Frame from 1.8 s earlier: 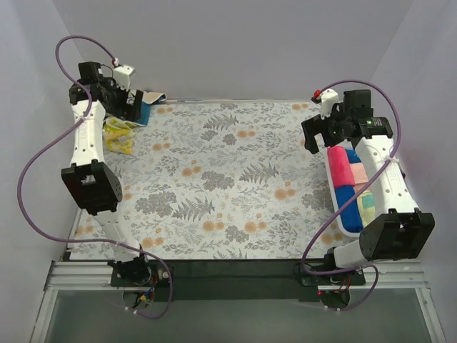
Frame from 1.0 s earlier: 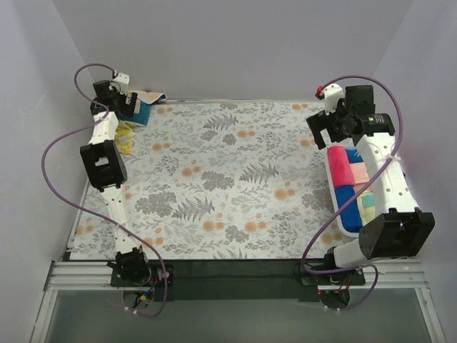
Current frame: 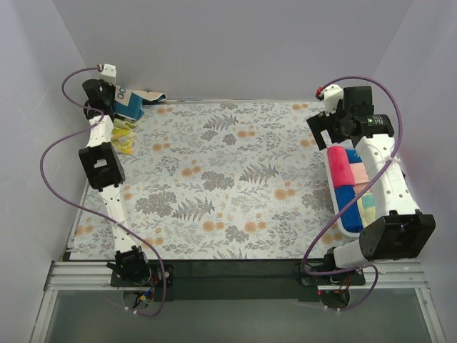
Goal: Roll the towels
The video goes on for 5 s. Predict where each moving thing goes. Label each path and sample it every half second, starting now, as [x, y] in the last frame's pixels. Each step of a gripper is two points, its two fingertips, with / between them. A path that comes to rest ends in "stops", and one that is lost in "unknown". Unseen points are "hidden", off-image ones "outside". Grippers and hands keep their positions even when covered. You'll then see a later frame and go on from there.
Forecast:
teal and beige Doraemon towel: [133, 102] [144, 89] [154, 77] [169, 93] [149, 107] [183, 145] [228, 178] [234, 184] stops
yellow patterned towel: [122, 126] [122, 126] [122, 126] [122, 126] hidden [122, 126] [122, 126] [124, 121] [126, 117] stops
robot's left gripper: [114, 85]/[114, 85] [99, 30]/[99, 30] outside [150, 23]/[150, 23] [113, 11]/[113, 11] [201, 101]/[201, 101] [238, 131]/[249, 137] [158, 156]/[170, 156] [156, 169]/[168, 168] stops
robot's right gripper: [318, 140]/[343, 128] [311, 134]/[336, 122] [307, 129]/[331, 116] [298, 129]/[320, 116] [294, 132]/[315, 118] [292, 137]/[312, 123] [293, 149]/[312, 135] [278, 197]/[282, 188] [297, 215]/[301, 208] [297, 218]/[300, 213] [298, 223]/[302, 217]

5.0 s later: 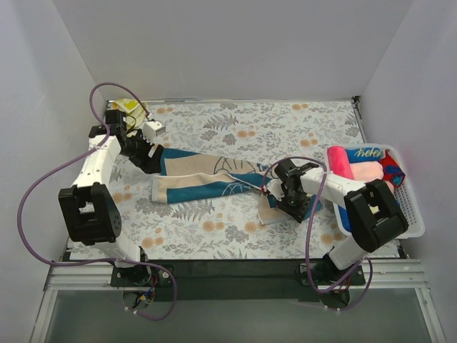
teal and beige Doraemon towel: [234, 184] [234, 184] [234, 184] [234, 184] [223, 163] [215, 149] [215, 158] [214, 167] [215, 170] [218, 168] [218, 168]
yellow patterned towel: [126, 117] [126, 117] [126, 117] [126, 117] [124, 121] stops
robot's left gripper: [154, 168]/[167, 166] [157, 174]/[168, 171] [158, 179]/[168, 177] [162, 179]/[162, 179] [127, 119]/[127, 119] [104, 117]/[104, 117] [92, 119]/[92, 119] [98, 135]/[98, 135] [126, 138]/[126, 138] [126, 136]/[139, 131] [142, 181]/[146, 181]
robot's right gripper: [299, 222]/[301, 217] [301, 217]/[301, 217] [301, 211]/[301, 211] [305, 194]/[305, 194] [325, 140]/[325, 140] [332, 130]/[332, 130] [352, 128]/[352, 128] [342, 137]/[342, 137] [313, 130]/[313, 130] [304, 134]/[318, 123] [309, 183]/[313, 179]

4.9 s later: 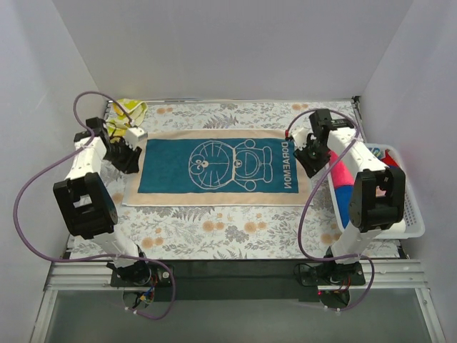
teal and beige Doraemon towel: [218, 168] [218, 168] [218, 169] [216, 175] [214, 181] [212, 185] stops
robot's left gripper: [140, 171]/[144, 170] [142, 195]/[145, 194] [134, 204]/[136, 204] [122, 223]/[124, 223] [118, 200]/[127, 199] [118, 150]/[124, 147] [129, 148]/[138, 144] [128, 149]/[138, 144] [128, 144]/[138, 139] stops
robot's right gripper: [309, 176]/[313, 172] [305, 202]/[307, 200] [307, 205]/[309, 204] [304, 221]/[305, 218] [291, 214]/[296, 204] [293, 148]/[298, 144] stops

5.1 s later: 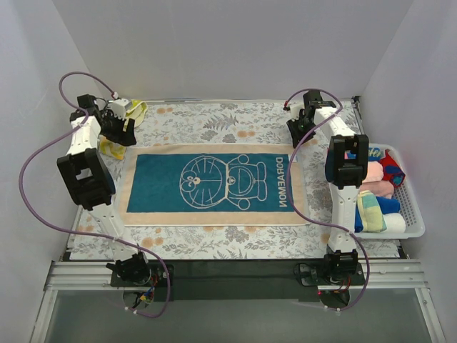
teal and beige Doraemon towel: [212, 185] [212, 185] [212, 185] [212, 185] [211, 184] [209, 182] [207, 181] [207, 192] [206, 194] stops
robot's left gripper: [131, 142]/[141, 138] [136, 147]/[143, 144] [136, 145]/[142, 143] [136, 149]/[141, 148] [139, 147]/[139, 147] [132, 134]/[132, 134] [119, 144]/[119, 144] [124, 195]/[124, 195] [122, 198]/[122, 198] [111, 178]/[111, 178] [118, 199]/[118, 199]
robot's right gripper: [294, 146]/[297, 145] [295, 146]/[295, 146] [295, 148]/[295, 148] [295, 148]/[295, 148] [295, 146]/[295, 146] [299, 134]/[299, 134] [300, 152]/[300, 152] [304, 189]/[304, 189] [302, 197]/[302, 197] [298, 191]/[298, 191] [295, 213]/[295, 213]

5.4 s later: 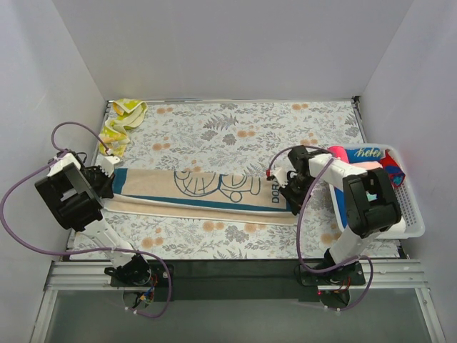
teal and beige Doraemon towel: [204, 196] [204, 194] [204, 192] [204, 191] [204, 191] [204, 191] [204, 191] [204, 191] [202, 189] [200, 185] [198, 182]
robot's left gripper: [118, 198]/[118, 198] [117, 194]/[117, 194] [112, 189]/[112, 189] [117, 205]/[117, 205] [111, 204]/[117, 204] [118, 192]/[121, 191] [124, 210]/[128, 209] [112, 177]/[116, 176] [129, 174]/[131, 173] [117, 174]/[120, 173] [113, 164]/[120, 160]
robot's right gripper: [294, 213]/[294, 213] [297, 196]/[297, 196] [299, 192]/[299, 192] [299, 200]/[299, 200] [298, 205]/[303, 198] [292, 198]/[294, 196] [294, 210]/[296, 207] [287, 198]/[289, 195] [281, 182]/[283, 181] [271, 168]/[275, 164] [288, 167]/[296, 165]

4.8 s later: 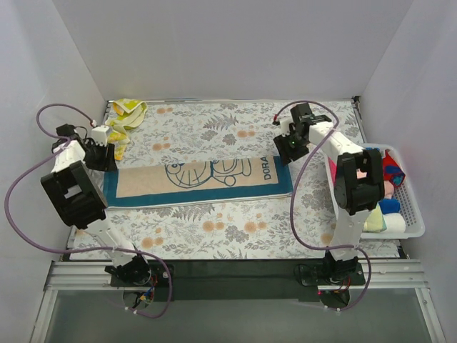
teal and beige Doraemon towel: [198, 182] [198, 182] [197, 182] [209, 183] [201, 183] [193, 184] [189, 184] [189, 184] [189, 184] [191, 186] [193, 188]
robot's left gripper: [115, 169]/[122, 165] [113, 165]/[121, 161] [114, 167]/[123, 163] [114, 167]/[123, 163] [111, 172]/[127, 163] [112, 175]/[130, 164] [111, 174]/[130, 164] [111, 175]/[129, 164] [112, 177]/[130, 166] [131, 174]/[138, 171] [147, 186]/[150, 184]
robot's right gripper: [282, 164]/[291, 160] [283, 176]/[291, 175] [281, 177]/[283, 177] [296, 178]/[296, 178] [278, 173]/[278, 173] [248, 173]/[248, 173] [229, 175]/[229, 175] [226, 177]/[226, 177] [220, 178]/[226, 178] [248, 154]/[251, 153] [247, 166]/[249, 165]

